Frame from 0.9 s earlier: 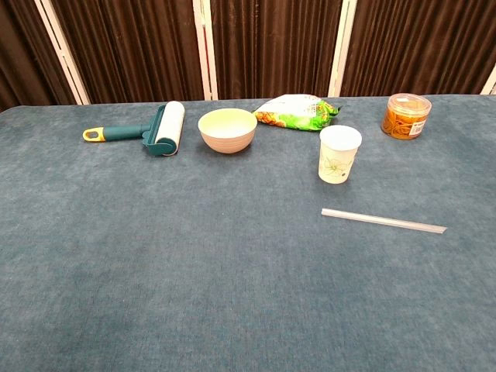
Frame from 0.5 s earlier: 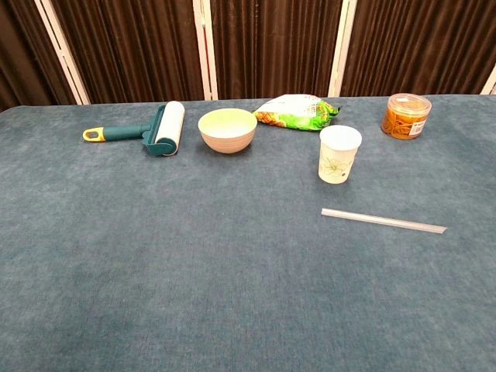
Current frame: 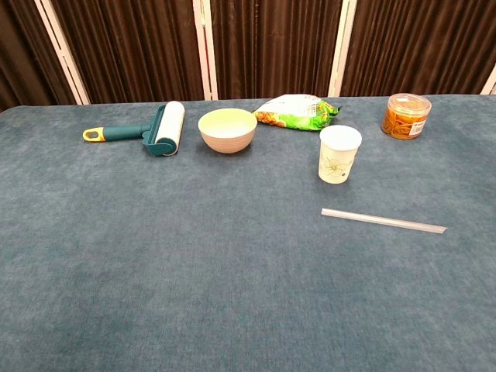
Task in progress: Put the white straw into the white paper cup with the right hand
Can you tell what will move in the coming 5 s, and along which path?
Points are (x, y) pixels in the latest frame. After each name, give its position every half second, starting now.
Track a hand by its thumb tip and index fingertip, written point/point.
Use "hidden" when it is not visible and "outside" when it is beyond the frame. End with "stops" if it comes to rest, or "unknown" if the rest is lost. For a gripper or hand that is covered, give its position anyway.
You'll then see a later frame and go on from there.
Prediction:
white translucent straw: (384, 221) (384, 221) (384, 221) (384, 221) (384, 221) (384, 221) (384, 221) (384, 221) (385, 226) (403, 213) (431, 134)
right robot hand: outside outside (401, 167)/(405, 137) (374, 198)/(378, 173) (368, 217)/(371, 200) (361, 224)/(362, 207) (358, 224)/(360, 208) (365, 225)/(367, 210) (367, 226)/(372, 217) (381, 212)/(387, 202) (411, 128)/(418, 119)

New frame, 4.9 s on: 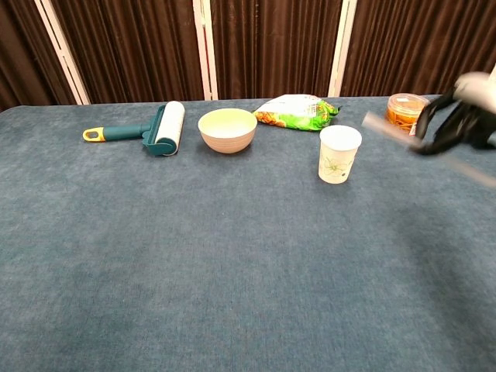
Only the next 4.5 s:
white translucent straw: (433, 153) (420, 59) (381, 23) (386, 43) (384, 62) (370, 81) (366, 87) (361, 111) (361, 123) (353, 137)
right robot hand: (412, 148)/(419, 138) (409, 49)/(418, 45) (377, 3)/(385, 0) (383, 28)/(390, 27) (380, 51)/(388, 50) (367, 68)/(374, 69) (363, 74)/(371, 76) (363, 76)/(374, 76) (383, 61)/(395, 59) outside

